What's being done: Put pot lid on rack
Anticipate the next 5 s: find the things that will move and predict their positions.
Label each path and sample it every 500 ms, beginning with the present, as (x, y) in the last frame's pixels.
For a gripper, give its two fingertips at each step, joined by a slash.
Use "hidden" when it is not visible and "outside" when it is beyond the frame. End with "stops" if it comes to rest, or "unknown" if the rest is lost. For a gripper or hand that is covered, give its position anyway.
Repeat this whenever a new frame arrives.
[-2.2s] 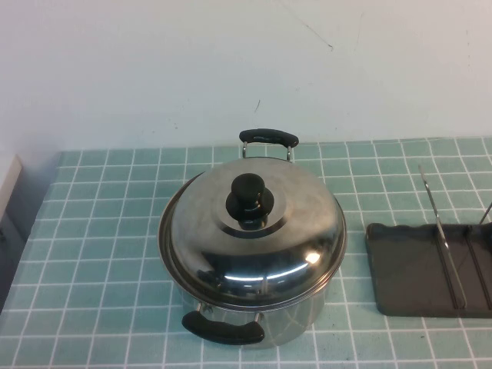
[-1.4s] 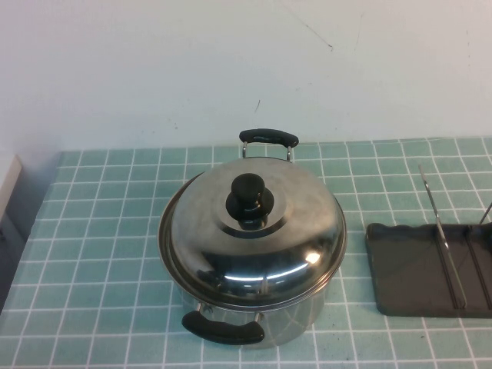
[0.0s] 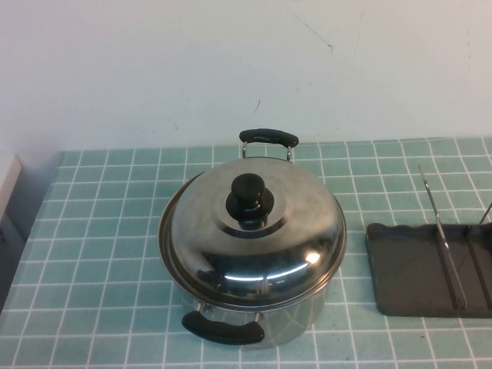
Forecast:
steel pot lid with black knob: (258, 229) (258, 229) (258, 229) (258, 229) (258, 229) (261, 192) (274, 179) (293, 199) (311, 219) (328, 216) (345, 214)
left gripper: outside outside (80, 202)/(119, 216) (216, 163)/(270, 191) (238, 163)/(279, 180) (229, 121)/(266, 133) (234, 96)/(274, 111) (256, 109)/(294, 127) (278, 121)/(315, 142) (284, 111)/(321, 129) (291, 101)/(326, 115)

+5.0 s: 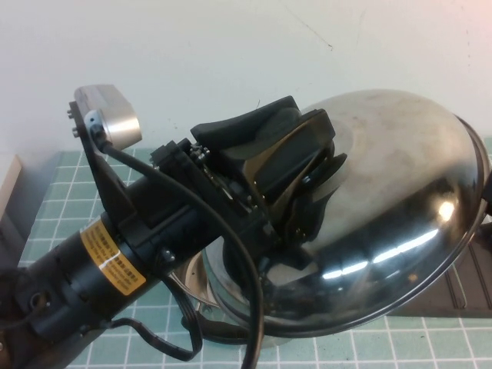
steel pot lid with black knob: (345, 214) (366, 225) (401, 178) (417, 148) (455, 155) (482, 159) (462, 147) (443, 134) (431, 171) (431, 204) (446, 213)
wire lid rack with dark tray: (435, 263) (435, 263) (435, 263) (435, 263) (436, 262) (436, 261) (430, 260) (423, 260) (419, 259) stops
left gripper: (291, 101)/(326, 115) (314, 128)/(345, 143) (313, 135)/(348, 150) (252, 112)/(294, 125) (168, 127)/(193, 135) (100, 139)/(112, 144) (98, 142)/(110, 147) (96, 146)/(108, 151) (85, 153)/(97, 157) (77, 157)/(89, 161) (46, 183)/(59, 187)
right gripper: (484, 192)/(489, 224) (417, 167)/(442, 194) (410, 175)/(434, 178) (417, 150)/(440, 152) outside outside outside (415, 142)/(432, 138) (407, 170)/(435, 161) (420, 181)/(440, 167) outside

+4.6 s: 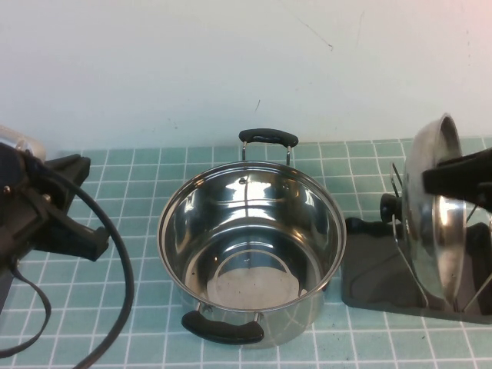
steel pot lid with black knob: (432, 208) (449, 214) stops
left gripper: (76, 158)/(88, 162) (38, 189)/(52, 194) outside outside outside outside outside outside outside outside outside

